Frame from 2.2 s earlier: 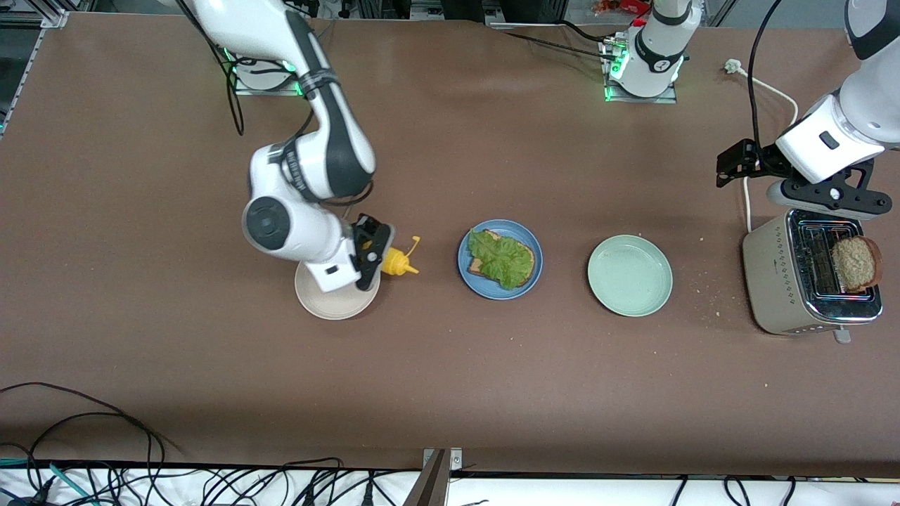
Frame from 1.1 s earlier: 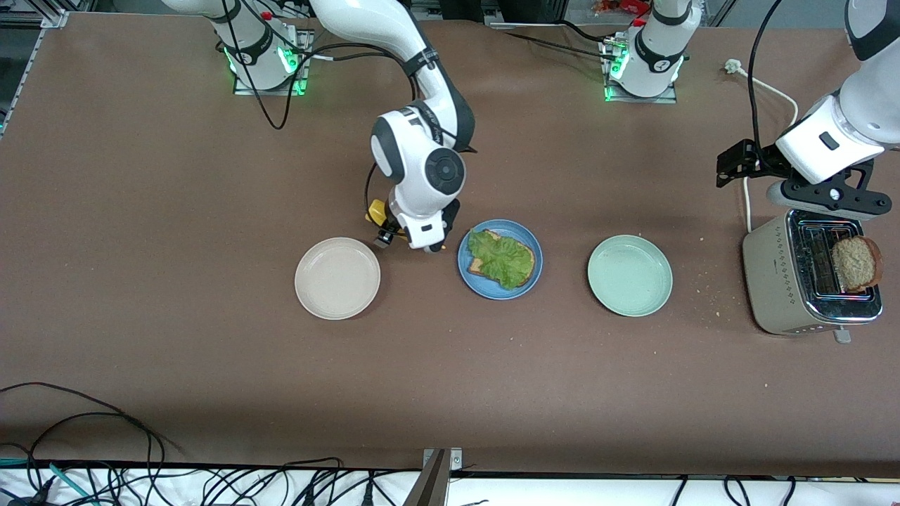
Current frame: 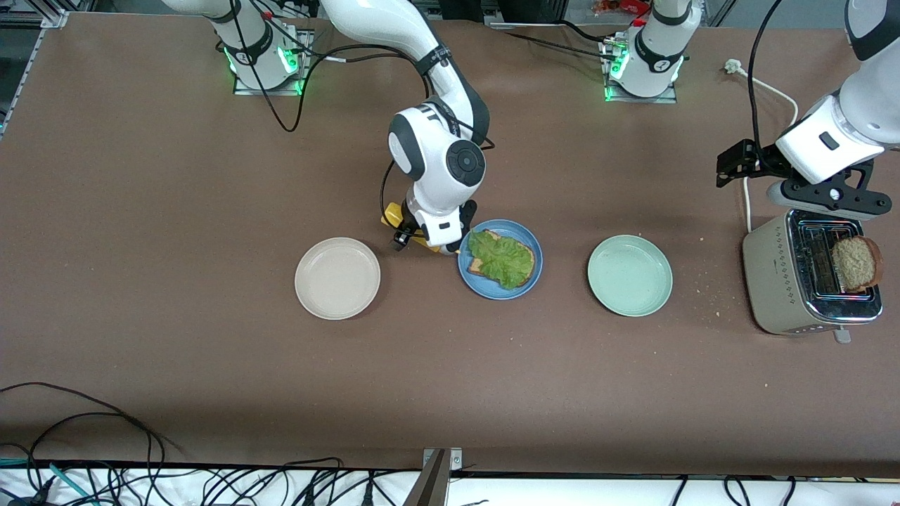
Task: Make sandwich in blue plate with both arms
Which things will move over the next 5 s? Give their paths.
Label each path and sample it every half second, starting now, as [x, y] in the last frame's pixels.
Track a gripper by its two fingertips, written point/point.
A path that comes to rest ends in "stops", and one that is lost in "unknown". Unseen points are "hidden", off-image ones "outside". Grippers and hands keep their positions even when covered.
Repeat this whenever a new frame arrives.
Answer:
yellow mustard bottle: [413, 229] [414, 229] [419, 231] [419, 231] [405, 243] [351, 258] [297, 267] [261, 276] [252, 285] [260, 284] [268, 284]
robot's left gripper: [721, 182]/[776, 192] [721, 182]/[776, 192] [721, 182]/[776, 192] [721, 182]/[776, 192] [721, 181]/[777, 192] [720, 181]/[775, 192] [725, 182]/[781, 192] [743, 190]/[797, 197] [819, 214]/[867, 217] [857, 211]/outside [868, 217]/outside
robot's right gripper: [399, 232]/[400, 230] [400, 232]/[401, 230] [405, 234]/[406, 232] [405, 235]/[406, 233] [394, 247]/[395, 245] [338, 260]/[339, 257] [290, 265]/[291, 262] [277, 275]/[277, 273] [276, 288]/[275, 286] [292, 282]/[292, 281] [295, 282]/[295, 281]

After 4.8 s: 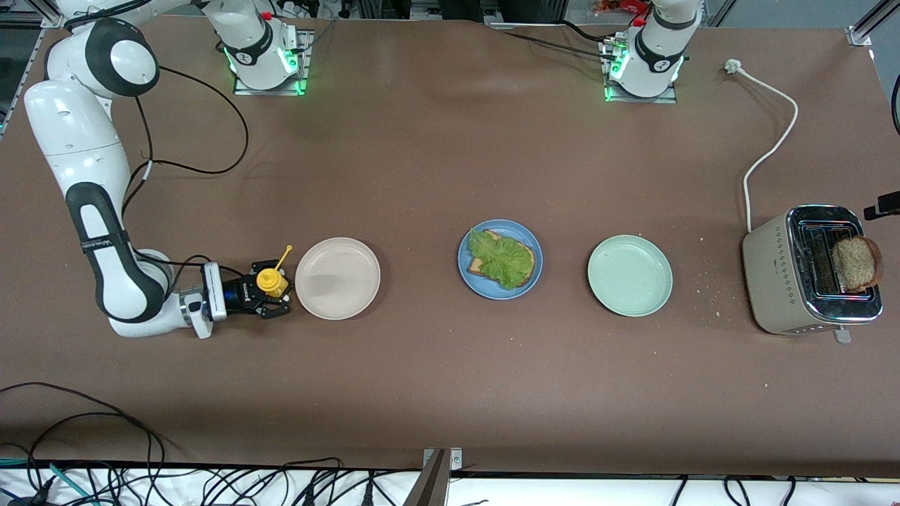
toasted bread slice: [851, 264] [851, 264] [851, 264] [854, 264] [863, 262] [823, 253] [691, 231] [561, 227] [509, 239] [501, 248] [506, 252]
robot's left gripper: [868, 214]/outside [874, 223]/outside [865, 245]/outside [856, 255]/[879, 256] [886, 260]/[891, 260] [881, 239]/[885, 239] [735, 224]/[738, 225] [571, 224]/[574, 225] [520, 234]/[522, 236] [524, 247]/[526, 251] [527, 244]/[538, 265]
robot's right gripper: [300, 282]/[300, 280] [293, 282]/[293, 281] [289, 293]/[288, 279] [281, 306]/[279, 269] [256, 303]/[253, 266] [206, 301]/[201, 262] [177, 302]/[173, 259] [130, 285]/[147, 242] [114, 248]/[156, 219] [101, 203]/[154, 189] [79, 187]/[133, 177]

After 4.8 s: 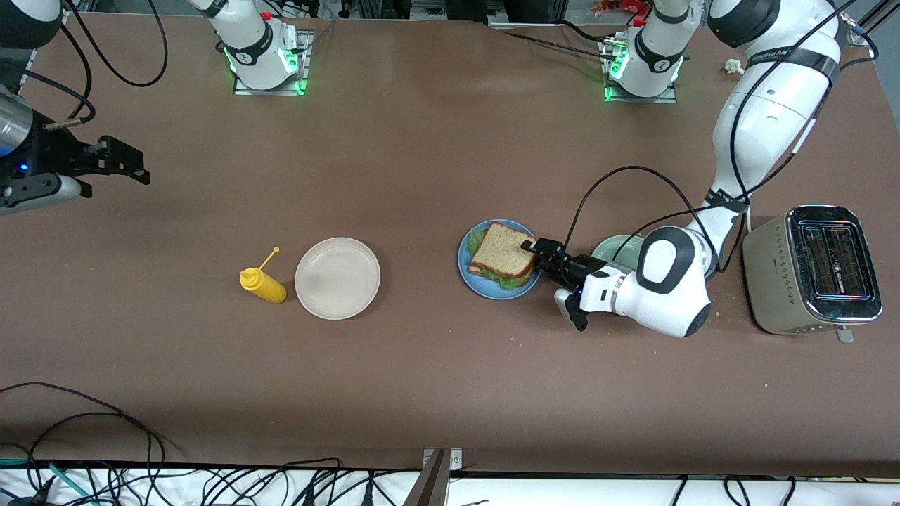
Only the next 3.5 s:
robot's left gripper: [524, 244]/[531, 258] [535, 244]/[549, 270] [558, 245]/[579, 271] [615, 221]/[656, 248] [698, 197]/[754, 216] [699, 178]/[755, 191] stops
robot's right gripper: [92, 192]/[146, 180] [69, 188]/[124, 180] [62, 188]/[120, 180] [50, 185]/[111, 178] [47, 184]/[107, 178] [54, 185]/[112, 178] [54, 185]/[111, 178] [45, 184]/[104, 178]

